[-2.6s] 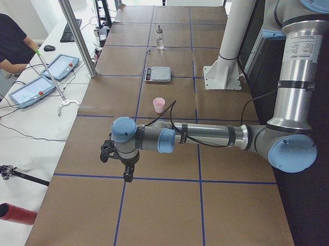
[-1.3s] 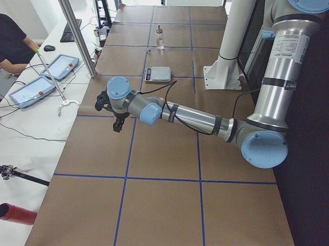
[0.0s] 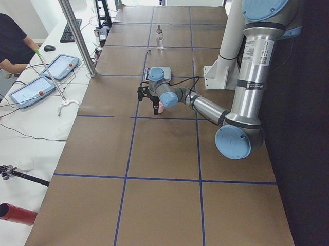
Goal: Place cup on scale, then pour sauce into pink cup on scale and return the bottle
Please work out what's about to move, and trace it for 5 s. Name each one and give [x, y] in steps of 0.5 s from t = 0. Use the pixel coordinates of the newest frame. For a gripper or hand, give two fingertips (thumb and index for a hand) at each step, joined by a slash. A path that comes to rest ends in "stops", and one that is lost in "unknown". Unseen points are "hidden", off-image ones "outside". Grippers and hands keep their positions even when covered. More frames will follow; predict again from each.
pink cup: [159, 105] [159, 105] [159, 102] [158, 98] [157, 75] [157, 68] stops
robot's left gripper: [156, 114]/[156, 102] [159, 114]/[160, 103] [160, 112]/[161, 105] [160, 103]/[160, 103] [157, 78]/[157, 77] [162, 67]/[162, 67] [162, 67]/[162, 67] [162, 69]/[162, 69] [162, 70]/[161, 66] [159, 65]/[158, 55] [149, 65]/[148, 54]

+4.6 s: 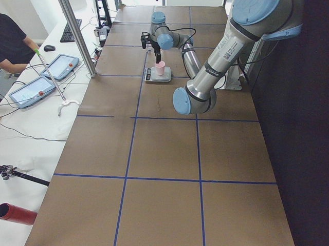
robot's left gripper: [158, 64]/[157, 54] [147, 66]/[146, 55] [136, 79]/[138, 68] [127, 102]/[134, 91] [121, 114]/[130, 103] [120, 115]/[130, 104] [120, 115]/[130, 105] [120, 115]/[129, 105] [120, 115]/[129, 105] [119, 121]/[128, 110] [120, 142]/[130, 129]
robot's right gripper: [158, 1]/outside [165, 4]/[167, 1] [169, 16]/[172, 13] [168, 28]/[171, 23] [162, 38]/[165, 33] [160, 42]/[162, 36] [157, 43]/[160, 37] [156, 42]/[158, 36] [154, 38]/[156, 34] [154, 35]/[154, 30] [153, 37]/[152, 31]

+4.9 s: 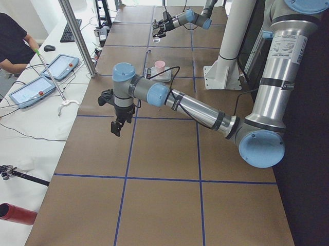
clear glass sauce bottle: [156, 32] [158, 36] [161, 41] [159, 43] [157, 45] [157, 46] stops
human hand on the right: [36, 50]/[38, 52] [36, 49]/[38, 52] [35, 49]/[37, 52] [18, 55]/[17, 60] [5, 60]/[2, 66] [7, 60]/[3, 66] [8, 60]/[4, 67] [8, 61]/[5, 67] [9, 61]/[5, 67] stops
robot's left gripper: [118, 136]/[129, 123] [121, 151]/[132, 138] [121, 155]/[132, 141] [121, 158]/[132, 145] [120, 161]/[132, 147] stops
robot's right gripper: [153, 36]/[153, 30] [155, 42]/[154, 34] [158, 46]/[157, 38] [158, 46]/[156, 39] [153, 47]/[152, 39] [153, 47]/[151, 41] [154, 49]/[153, 43] [153, 47]/[152, 42] [152, 45]/[151, 41] [153, 50]/[151, 44] [154, 55]/[152, 48]

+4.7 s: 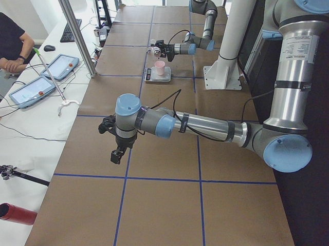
clear glass sauce bottle: [155, 50] [156, 47] [157, 44] [158, 40] [160, 37] [161, 35] [161, 36] stops
human hand on the left: [15, 61]/[19, 65] [17, 63]/[21, 66] [20, 64]/[24, 68] [20, 63]/[23, 67] [19, 63]/[23, 67] [20, 63]/[23, 67] stops
human hand on the right: [9, 61]/[6, 67] [12, 62]/[9, 68] [14, 63]/[12, 69] [14, 62]/[11, 68] [13, 62]/[10, 67] [13, 62]/[11, 68] [15, 62]/[14, 68] stops
robot's left gripper: [118, 162]/[130, 148] [118, 162]/[130, 148] [118, 162]/[130, 148] [117, 159]/[129, 146] [117, 157]/[129, 144] [116, 157]/[128, 143] stops
robot's right gripper: [153, 52]/[151, 46] [154, 56]/[152, 48] [155, 49]/[153, 41] [155, 39]/[154, 33] [157, 37]/[158, 32] [157, 38]/[159, 34] stops

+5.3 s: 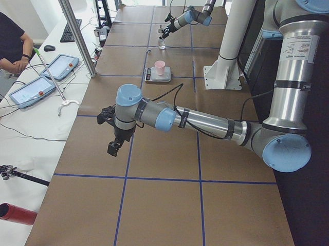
robot's left gripper: [115, 155]/[127, 141] [115, 155]/[127, 141] [115, 154]/[127, 141] [115, 154]/[128, 141] [116, 153]/[128, 140] [119, 156]/[131, 142] [122, 160]/[134, 146] [127, 167]/[138, 152] [134, 176]/[142, 160] [142, 188]/[150, 171] [141, 187]/[149, 169]
robot's right gripper: [160, 38]/[163, 32] [164, 37]/[166, 31] [167, 36]/[169, 30] [172, 29]/[175, 24] [177, 18]/[179, 13] [168, 1]/outside outside outside outside stops

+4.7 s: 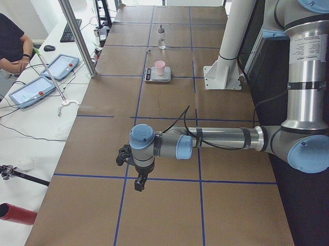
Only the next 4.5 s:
robot's left gripper: [142, 188]/[150, 170] [141, 186]/[149, 169] [140, 186]/[148, 169] [141, 185]/[146, 167] [139, 184]/[144, 166] [139, 183]/[144, 165] [139, 181]/[144, 163] [138, 179]/[144, 161] stops

